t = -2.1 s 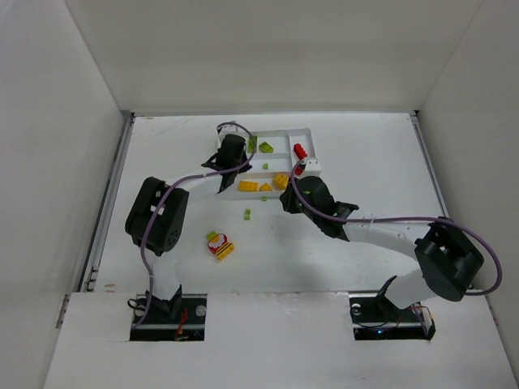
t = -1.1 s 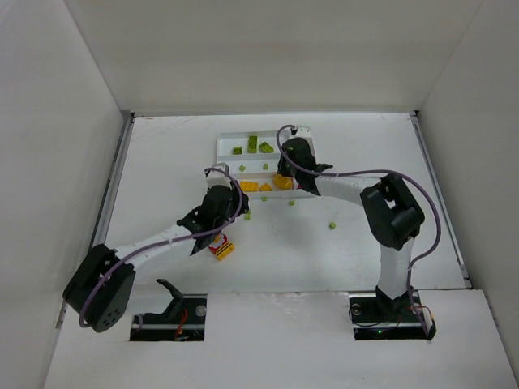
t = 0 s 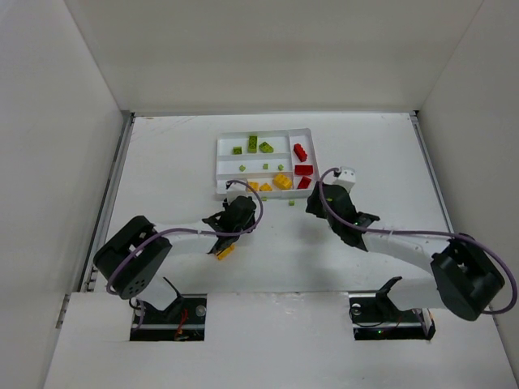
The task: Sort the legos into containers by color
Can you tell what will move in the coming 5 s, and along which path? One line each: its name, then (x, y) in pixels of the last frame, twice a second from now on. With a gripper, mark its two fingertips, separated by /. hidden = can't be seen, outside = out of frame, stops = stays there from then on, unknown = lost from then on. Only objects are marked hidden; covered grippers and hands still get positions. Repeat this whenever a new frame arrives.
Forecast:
robot's left gripper: (243, 215)/(252, 215) (245, 213)/(250, 213) (242, 208)/(247, 207) (245, 211)/(250, 211) (242, 209)/(247, 209) (243, 209)/(248, 209) (242, 210)/(246, 209) (228, 206)/(232, 205) (226, 205)/(230, 204) (235, 182)/(239, 181) (240, 160)/(245, 159)
robot's right gripper: (309, 199)/(324, 202) (322, 215)/(336, 220) (324, 215)/(337, 222) (327, 219)/(338, 226) (325, 218)/(330, 221) (307, 215)/(318, 220) (312, 217)/(317, 219) (292, 176)/(296, 177) (279, 165)/(282, 165) (277, 157)/(287, 159) (286, 162)/(294, 164)

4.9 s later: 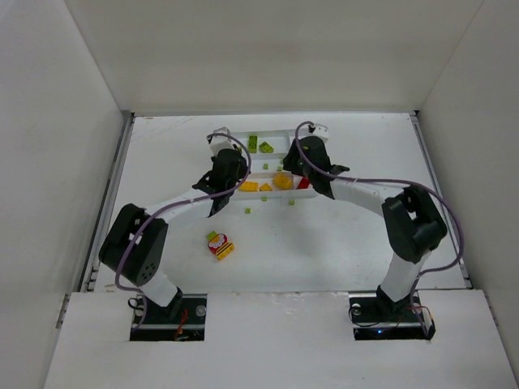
tiny lime green lego: (291, 203) hidden hidden hidden hidden hidden hidden (264, 170) stops
robot's left gripper: (239, 161)/(244, 160) (243, 164)/(248, 163) (236, 166)/(246, 164) (231, 199)/(242, 198) (231, 211)/(244, 211) (230, 213)/(244, 213) (236, 217)/(249, 218) (247, 212)/(257, 212) (248, 209)/(257, 210) (248, 205)/(255, 205) (245, 189)/(250, 188)
robot's right gripper: (285, 160)/(295, 163) (287, 190)/(295, 191) (292, 204)/(302, 205) (289, 203)/(298, 203) (289, 201)/(293, 201) (264, 158)/(268, 158) (261, 160)/(275, 160) (284, 168)/(298, 169) (289, 184)/(302, 186) (287, 183)/(300, 185) (292, 185)/(304, 187)

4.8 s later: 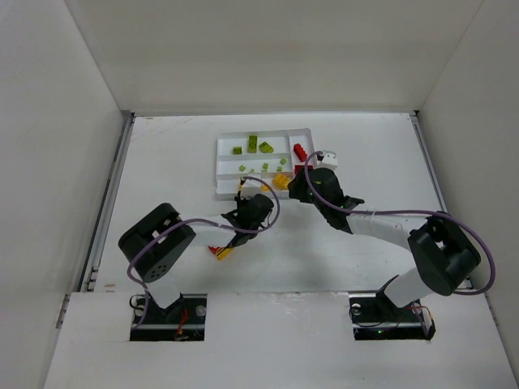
robot's left gripper: (249, 205)/(255, 205) (238, 159)/(244, 158) (233, 165)/(243, 163) (213, 193)/(224, 190) (210, 200)/(220, 196) (213, 203)/(223, 200) (212, 204)/(222, 201) stops
robot's right gripper: (289, 184)/(302, 186) (291, 188)/(296, 189) (267, 196)/(277, 196) (262, 202)/(273, 201) (259, 199)/(267, 198) (260, 198)/(265, 198) (263, 199)/(267, 198) (262, 158)/(265, 158) (259, 155)/(273, 155) (269, 150)/(280, 150) (265, 157)/(280, 157)

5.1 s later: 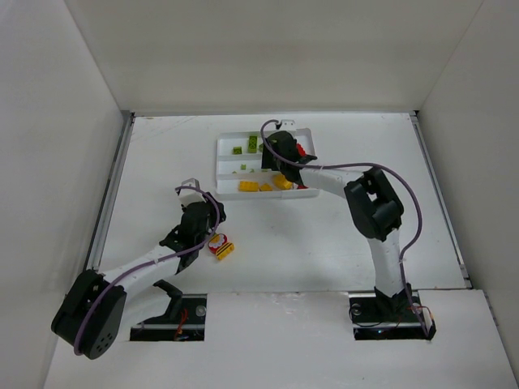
red and white rounded lego: (217, 243) (217, 243) (217, 243) (218, 243) (223, 242) (232, 235) (235, 238) (240, 242) (240, 236) (236, 227) (232, 221)
yellow lego with black stripes: (225, 251) (225, 251) (225, 251) hidden hidden (238, 243) hidden hidden hidden (240, 236) (236, 230)
lime green square lego brick: (212, 236) (212, 236) (212, 236) (212, 236) (218, 234) (227, 227) hidden (236, 234) (238, 228) (235, 219) (230, 213)
robot's left gripper: (211, 207)/(221, 204) (207, 205)/(218, 201) (194, 212)/(208, 204) (192, 231)/(208, 220) (199, 233)/(215, 222) (220, 230)/(234, 220) (223, 229)/(235, 218) (220, 229)/(232, 218) (220, 233)/(232, 221) (227, 229)/(238, 218) (230, 222)/(236, 215)
robot's right gripper: (265, 159)/(281, 159) (249, 198)/(256, 196) (226, 272)/(245, 254) (215, 262)/(234, 246) (226, 258)/(240, 246) (233, 250)/(247, 239) (236, 236)/(247, 229) (235, 258)/(257, 244) (240, 255)/(255, 246) (235, 237)/(250, 229) (229, 239)/(243, 231)

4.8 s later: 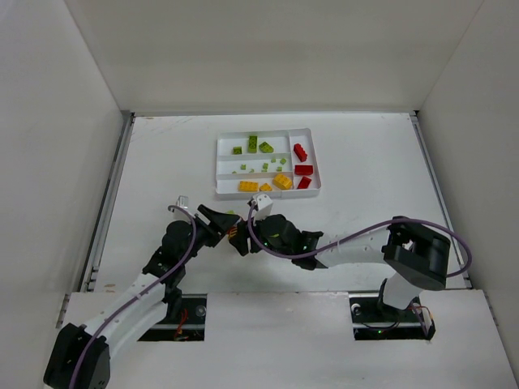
red and white rounded lego: (232, 221) (233, 220) (226, 215) (221, 211) (225, 212) (228, 214) (224, 213) (222, 213) (224, 215) (230, 222) (236, 224)
yellow lego with black stripes: (236, 230) (236, 229) (229, 224) (225, 220) (229, 222) hidden hidden (245, 241) hidden hidden (224, 184)
lime green square lego brick: (230, 214) (230, 212) (221, 206) (216, 203) (221, 204) (224, 206) (220, 205) (217, 204) (219, 206) (224, 213) (231, 214)
robot's left gripper: (229, 225)/(237, 216) (230, 220)/(234, 215) (231, 220)/(235, 216) (215, 210)/(219, 205) (223, 213)/(227, 209) (226, 215)/(230, 210) (226, 216)/(230, 211) (217, 213)/(221, 208) (219, 212)/(223, 208) (224, 221)/(229, 217) (232, 224)/(236, 220)
robot's right gripper: (230, 239)/(244, 231) (229, 238)/(243, 230) (235, 239)/(248, 232) (237, 229)/(254, 221) (218, 232)/(238, 221) (219, 232)/(238, 222) (224, 231)/(239, 223) (237, 245)/(252, 236) (237, 190)/(253, 186) (226, 184)/(242, 180) (224, 182)/(244, 178)

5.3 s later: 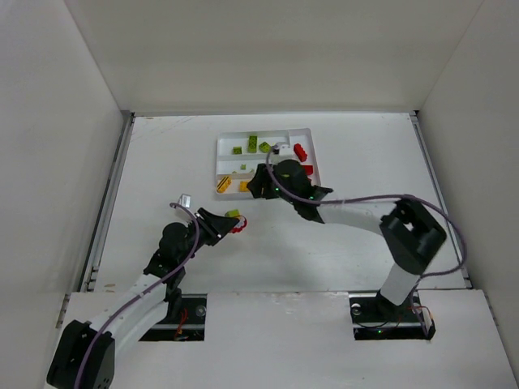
red and white rounded lego: (238, 224) (244, 223) (250, 222) (252, 220) (251, 218) (255, 226) (248, 219) (244, 214) (249, 212) (273, 199) (300, 181)
lime green square lego brick: (233, 214) (239, 213) (245, 211) hidden hidden (255, 181) (266, 156) (278, 146) (284, 148) stops
robot's left gripper: (233, 222)/(237, 219) (249, 225)/(252, 224) (249, 218)/(250, 217) (250, 217)/(250, 216) (248, 213)/(249, 212) (254, 224)/(256, 224) (243, 212)/(245, 211) (239, 211)/(243, 209) (239, 212)/(243, 210) (277, 189)/(284, 188) (301, 172)/(309, 173)
robot's right gripper: (248, 184)/(261, 183) (249, 199)/(255, 197) (243, 210)/(244, 207) (242, 209)/(243, 207) (240, 203)/(240, 202) (249, 181)/(251, 182) (261, 143)/(267, 145) (275, 143)/(283, 145) (275, 138)/(290, 142) (322, 155)/(327, 157) (340, 186)/(349, 192)

